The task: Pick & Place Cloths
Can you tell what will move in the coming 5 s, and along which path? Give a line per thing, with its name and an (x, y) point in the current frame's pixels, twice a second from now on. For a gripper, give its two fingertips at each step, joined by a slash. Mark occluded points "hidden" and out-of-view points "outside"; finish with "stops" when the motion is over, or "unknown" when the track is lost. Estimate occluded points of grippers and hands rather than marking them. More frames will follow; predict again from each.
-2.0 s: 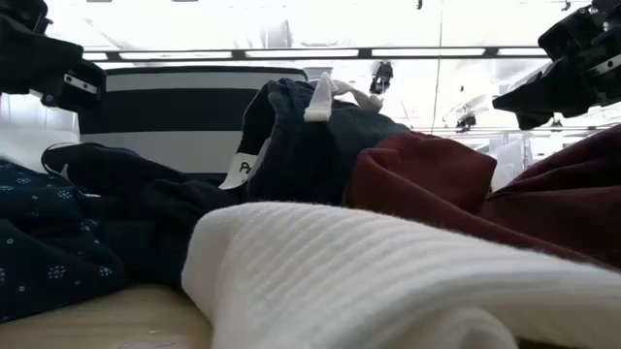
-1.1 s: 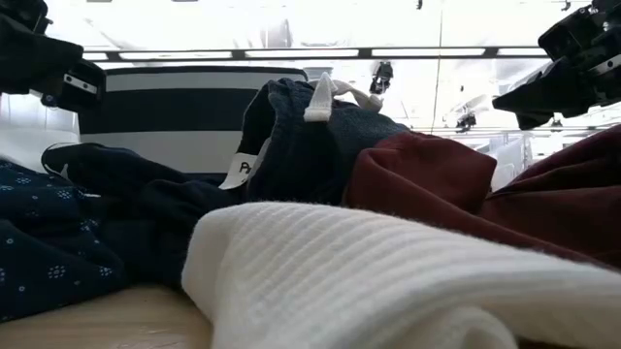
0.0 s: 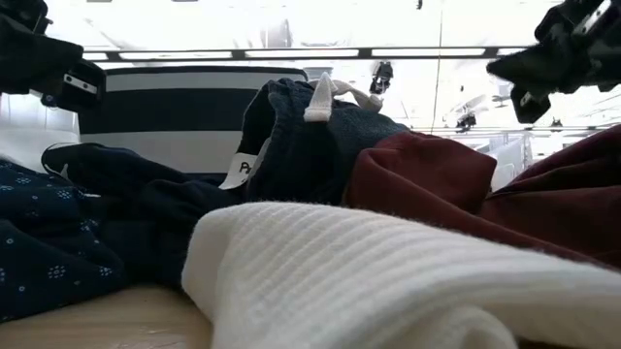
blue drawstring shorts: (325, 145) (325, 145) (325, 145) (325, 145) (322, 150) (306, 171) (327, 148) (342, 109) (396, 70) (447, 59) (455, 78)
robot's right gripper: (487, 66)/(487, 66) (490, 43)/(490, 43) (488, 26)/(488, 26) (411, 43)/(401, 55) (325, 96)/(312, 109) (299, 175)/(293, 172) (334, 116)/(334, 116) (372, 21)/(372, 21) outside outside (440, 11)/(440, 11)

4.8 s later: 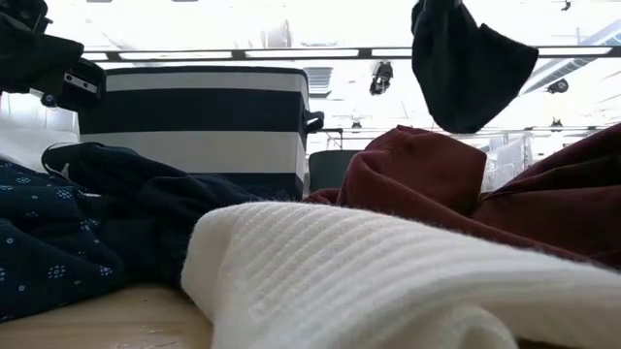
blue drawstring shorts: (466, 62) (440, 101) (445, 139) (458, 176) (460, 177) (462, 192) stops
robot's right gripper: outside (430, 40)/(430, 40) (443, 90)/(443, 90) (461, 124)/(461, 124) (473, 122)/(473, 122) (471, 119)/(474, 114) (451, 116)/(455, 115) (407, 68)/(401, 80) (440, 127)/(413, 139) (435, 122)/(386, 144) (436, 162)/(387, 177)

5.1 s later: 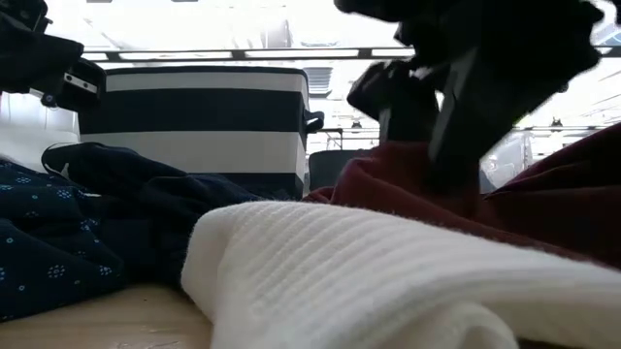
maroon garment: (479, 202) (481, 198) (458, 157) (448, 114) (415, 76) (437, 52) (437, 48) (440, 66) (446, 90) (454, 125) (463, 157)
robot's right gripper: (436, 188)/(390, 195) (408, 172)/(395, 174) (400, 72)/(399, 73) outside outside outside outside outside (437, 22)/(437, 21) (444, 64)/(445, 64) (449, 108)/(449, 106)

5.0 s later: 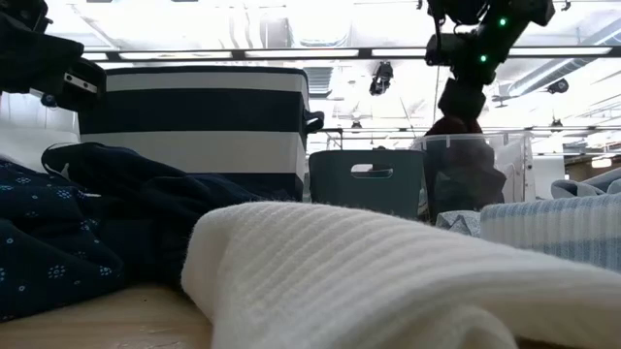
maroon garment: (463, 157) (464, 162) (462, 155) (457, 137) (460, 145) (464, 155) (467, 155) stops
robot's right gripper: (449, 108)/(449, 106) (447, 122)/(449, 119) (438, 113)/(445, 104) (432, 79)/(451, 67) (469, 103)/(487, 99) (470, 121)/(483, 121) (432, 110)/(448, 109) (446, 113)/(458, 116) (412, 82)/(415, 90) (363, 47)/(362, 58) (302, 124)/(303, 135)

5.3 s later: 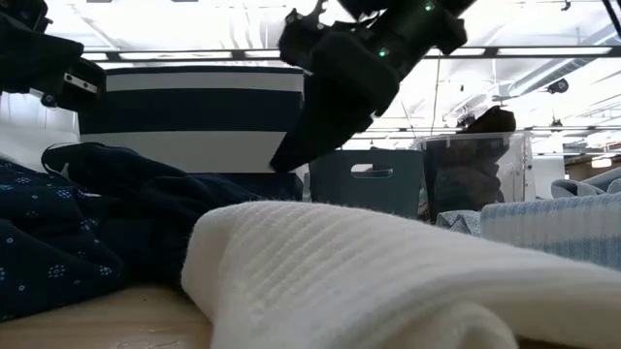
maroon garment: (472, 153) (472, 153) (472, 153) (472, 153) (472, 153) (472, 153) (472, 153) (474, 159) (477, 168) (478, 174) (478, 174)
navy boxer briefs: (160, 211) (160, 211) (226, 180) (291, 149) (367, 115) (447, 60) (446, 64) (444, 109) (446, 148) (448, 158) (448, 157)
robot's right gripper: (273, 162)/(277, 167) (253, 215)/(258, 212) (277, 223)/(277, 223) (319, 103)/(319, 103) outside outside outside (420, 72)/(420, 72) (453, 147)/(453, 147) (459, 166)/(460, 165) (458, 135)/(465, 130)

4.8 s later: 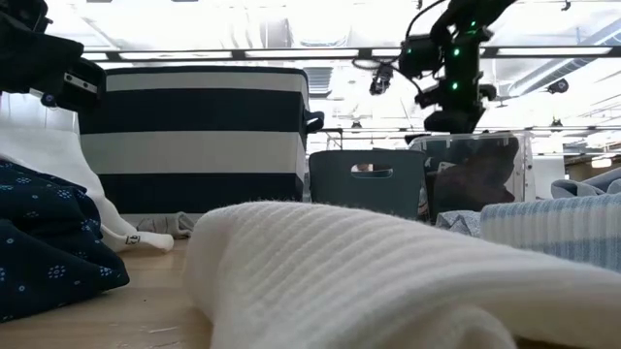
white socks: (60, 182) (60, 182) (60, 182) (60, 182) (60, 182) (60, 182) (60, 182) (60, 182) (70, 177) (95, 165) (231, 87)
robot's left gripper: (76, 58)/(76, 58) (76, 58)/(76, 58) (76, 58)/(76, 58) outside outside outside (171, 31)/outside (128, 113)/(101, 73) (62, 183)/(31, 160) (85, 141)/(81, 139) (239, 21)/(239, 21)
robot's right gripper: (459, 149)/(462, 146) (434, 106)/(445, 105) (400, 39)/(404, 51) outside outside outside outside outside outside outside outside

